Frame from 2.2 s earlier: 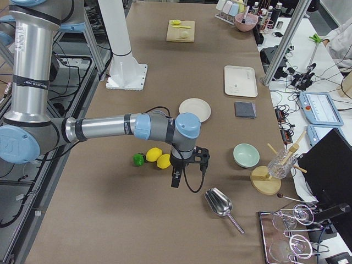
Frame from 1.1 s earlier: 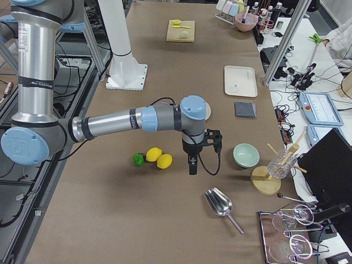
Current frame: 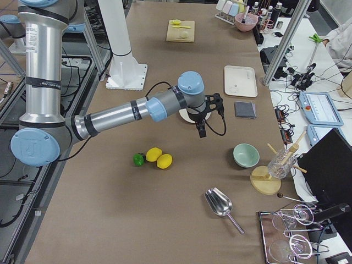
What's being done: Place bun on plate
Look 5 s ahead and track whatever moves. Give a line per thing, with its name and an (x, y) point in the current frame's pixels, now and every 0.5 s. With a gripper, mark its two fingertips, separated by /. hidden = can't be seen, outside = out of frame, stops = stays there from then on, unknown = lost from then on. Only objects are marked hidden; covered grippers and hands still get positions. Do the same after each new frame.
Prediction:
round cream plate: (195, 111) (195, 111) (195, 111) (194, 110) (194, 110) (193, 107) (192, 93) (192, 79) (184, 73) stops
robot's left gripper: outside (196, 2)/(194, 3) (196, 6)/(194, 8) (197, 7)/(194, 9) (198, 7)/(195, 9) (198, 7)/(196, 9) (198, 7)/(196, 9) (198, 7)/(196, 9) (198, 7)/(196, 9) (198, 7)/(196, 9) (196, 10)/(194, 12)
robot's right gripper: (198, 119)/(203, 136) (197, 112)/(197, 126) (193, 110)/(193, 123) (192, 112)/(192, 122) (192, 117)/(192, 127) (192, 121)/(192, 122) (192, 107)/(192, 108) (189, 88)/(189, 89) (180, 80)/(179, 81) (182, 77)/(181, 82) (193, 73)/(190, 84)

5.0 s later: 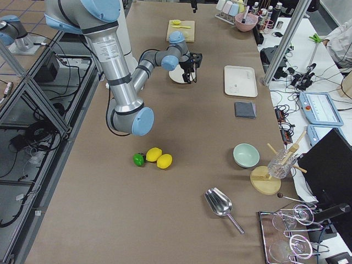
pale round bun: (184, 35) (184, 35) (184, 35) (184, 35) (186, 41) (187, 48) (188, 56) (185, 67) (183, 77) stops
robot's left gripper: (196, 10)/(194, 13) (190, 21)/(189, 25) (185, 30)/(185, 34) (185, 33)/(184, 36) (185, 34)/(185, 35) (190, 41)/(190, 41) (187, 59)/(187, 60) (181, 70)/(181, 71) (181, 68)/(182, 72) (185, 58)/(185, 63) (194, 32)/(193, 38)
robot's right gripper: (193, 73)/(190, 84) (202, 81)/(201, 93) (203, 90)/(204, 102) (203, 90)/(204, 103) (204, 91)/(204, 104) (201, 97)/(201, 110) (194, 113)/(196, 127) (185, 130)/(188, 145) (181, 136)/(184, 153) (178, 143)/(181, 160) (175, 155)/(179, 173)

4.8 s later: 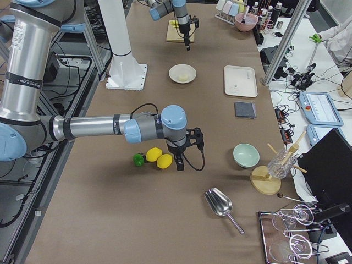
robot's left gripper: (188, 45)/(188, 51) (199, 17)/(197, 24) outside/(197, 1) outside outside outside outside outside stops
robot's right gripper: (177, 149)/(180, 167) (174, 159)/(177, 177) (172, 161)/(175, 179) (171, 162)/(174, 180) (170, 164)/(173, 183) (170, 165)/(172, 185) (170, 166)/(172, 185) (170, 165)/(172, 184) (170, 165)/(172, 184) (169, 166)/(171, 186) (169, 168)/(170, 187)

